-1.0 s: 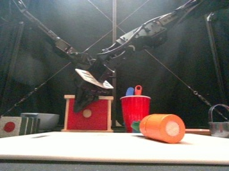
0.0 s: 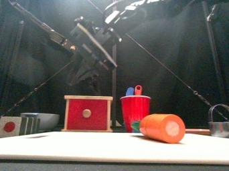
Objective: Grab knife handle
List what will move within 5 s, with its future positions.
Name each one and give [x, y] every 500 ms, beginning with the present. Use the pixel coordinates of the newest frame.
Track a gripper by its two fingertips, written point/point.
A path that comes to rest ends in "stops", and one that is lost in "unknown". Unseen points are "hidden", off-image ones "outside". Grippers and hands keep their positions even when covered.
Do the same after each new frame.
left gripper: [97, 93]/[99, 92] [89, 79]/[91, 78] [81, 66]/[83, 64] [77, 60]/[79, 58] [76, 60]/[78, 57] [76, 60]/[78, 58] [76, 60]/[78, 58] [76, 61]/[78, 58] [76, 62]/[78, 60] [76, 63]/[78, 60] [76, 66]/[77, 63]
right gripper: [69, 85]/[71, 85] [98, 67]/[101, 69] [127, 50]/[130, 52] [143, 47]/[145, 49] [146, 48]/[148, 51] [148, 60]/[150, 62] [150, 67]/[152, 69] [149, 59]/[154, 66] [149, 74]/[155, 83] [145, 90]/[147, 96] [137, 90]/[142, 95]

